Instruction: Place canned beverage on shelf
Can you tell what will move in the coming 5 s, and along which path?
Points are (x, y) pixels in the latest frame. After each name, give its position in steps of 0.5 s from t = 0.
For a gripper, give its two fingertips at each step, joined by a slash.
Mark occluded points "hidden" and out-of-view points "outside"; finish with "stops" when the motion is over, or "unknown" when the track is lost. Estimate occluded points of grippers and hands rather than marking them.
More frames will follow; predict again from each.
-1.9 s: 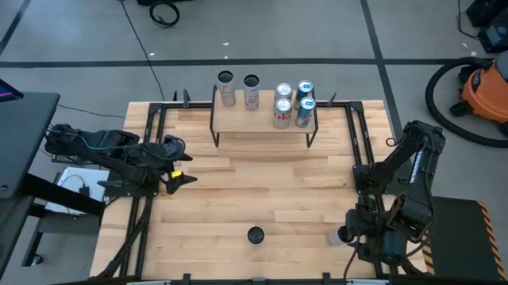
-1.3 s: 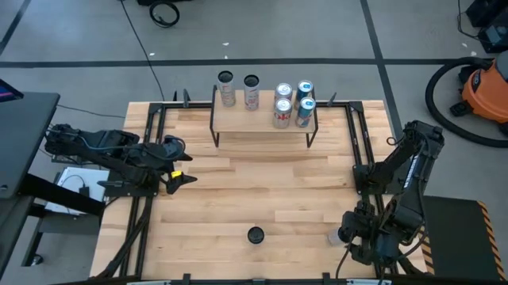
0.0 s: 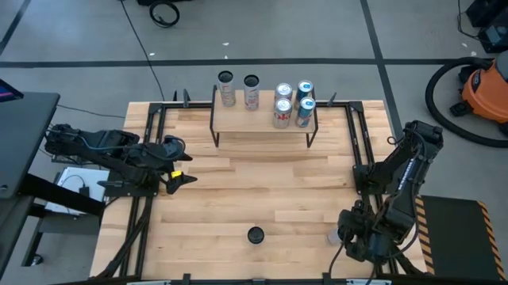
silver can with black top: (341, 236) (339, 233) (321, 226) (299, 204) (281, 173) (269, 138) (263, 116) (257, 114) stops
robot's left gripper: (193, 160)/(198, 179) (193, 160)/(198, 179) (193, 160)/(198, 179) (193, 160)/(198, 179) (193, 160)/(198, 179) (200, 155)/(204, 174) (220, 135)/(225, 154) (234, 125)/(239, 144) (245, 120)/(247, 139) (251, 118)/(254, 136) (250, 117)/(254, 135)
robot's right gripper: (342, 244)/(347, 224) (339, 239)/(344, 225) (321, 232)/(326, 219) (299, 214)/(303, 200) (286, 179)/(289, 165) (276, 140)/(280, 126) (267, 123)/(272, 109) (259, 119)/(264, 106) (263, 119)/(266, 105) (262, 120)/(264, 107) (257, 121)/(260, 108)

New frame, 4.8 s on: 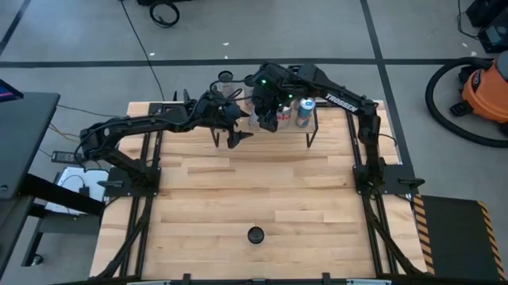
robot's left gripper: (251, 117)/(254, 136) (250, 116)/(253, 134) (250, 117)/(254, 135) (249, 118)/(252, 136) (238, 114)/(243, 132) (234, 112)/(239, 130) (233, 113)/(239, 131) (233, 113)/(238, 131) (228, 116)/(232, 134) stops
robot's right gripper: (258, 121)/(261, 108) (255, 119)/(258, 106) (252, 114)/(256, 100) (253, 110)/(258, 97) (250, 112)/(255, 100) (249, 109)/(255, 97) (248, 109)/(255, 95) (248, 106)/(256, 92) (249, 104)/(258, 91) (255, 106)/(264, 93) (255, 106)/(263, 94)

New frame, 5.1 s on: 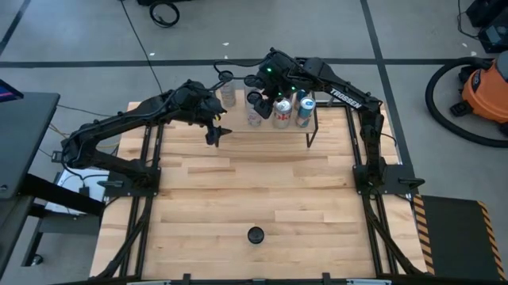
robot's left gripper: (227, 113)/(232, 131) (227, 113)/(232, 131) (225, 110)/(230, 128) (214, 114)/(219, 132) (202, 123)/(206, 142) (201, 125)/(206, 143) (201, 124)/(206, 142) (220, 145)/(220, 166) (243, 170)/(241, 193) (248, 190)/(247, 214) (250, 204)/(250, 228)
robot's right gripper: (255, 106)/(262, 95) (251, 106)/(258, 96) (252, 105)/(258, 95) (256, 119)/(260, 107) (254, 132)/(258, 120) (254, 151)/(254, 137) (258, 184)/(256, 168) (256, 176)/(255, 158) (260, 160)/(261, 144) (262, 158)/(263, 141) (266, 152)/(268, 135)

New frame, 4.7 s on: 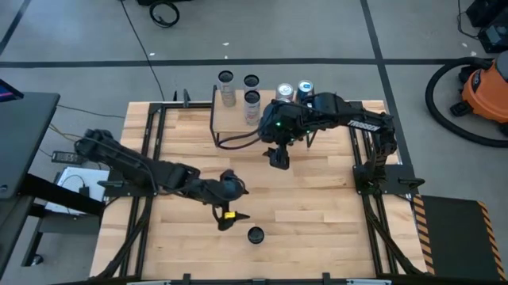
silver can with black top: (256, 235) (256, 235) (256, 235) (256, 235) (256, 235) (256, 235) (255, 232) (253, 229) (244, 219) (234, 198) (227, 164)
robot's left gripper: (249, 194)/(249, 216) (254, 214)/(253, 238) (259, 216)/(261, 241) (259, 222)/(262, 246) (255, 223)/(258, 246) (256, 223)/(259, 246) (256, 221)/(261, 243) (256, 222)/(259, 238) (249, 215)/(250, 231) (238, 190)/(239, 206) (230, 152)/(230, 167)
robot's right gripper: (264, 156)/(265, 139) (267, 151)/(269, 134) (271, 153)/(272, 136) (272, 153)/(273, 136) (272, 153)/(273, 136) (273, 154)/(274, 137) (273, 154)/(274, 137) (273, 154)/(274, 137) (275, 153)/(276, 136) stops

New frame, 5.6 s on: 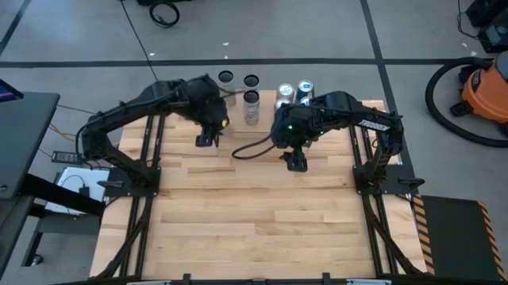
silver can with black top: (218, 123) (223, 116) (224, 112) (225, 108) (226, 108) stops
robot's left gripper: (225, 120)/(223, 135) (224, 110)/(221, 126) (226, 105)/(222, 119) (229, 105)/(224, 119) (228, 104)/(223, 117) (229, 104)/(225, 116) (229, 100)/(225, 114) (231, 97)/(227, 112) (233, 88)/(230, 104) (229, 78)/(228, 96) (224, 89)/(221, 106)
robot's right gripper: (280, 160)/(279, 143) (280, 164)/(279, 146) (280, 162)/(280, 144) (279, 161)/(280, 144) (278, 158)/(280, 141) (279, 163)/(280, 145) (279, 163)/(280, 145) (278, 163)/(279, 145) (278, 163)/(279, 145) (278, 157)/(279, 139) (290, 141)/(292, 122)

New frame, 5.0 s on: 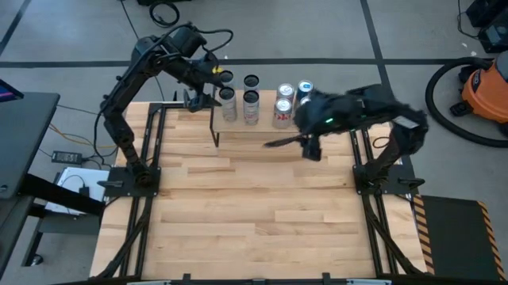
robot's left gripper: (224, 89)/(221, 106) (213, 91)/(211, 108) (202, 105)/(201, 123) (201, 121)/(200, 140) (210, 144)/(207, 162) (215, 161)/(210, 178) (215, 168)/(210, 185) (214, 172)/(209, 188) stops
robot's right gripper: (290, 141)/(292, 122) (316, 122)/(319, 102) (320, 128)/(322, 108) (314, 154)/(313, 136) (312, 172)/(309, 154) (307, 184)/(304, 167) (311, 198)/(305, 182) (317, 208)/(308, 194) stops

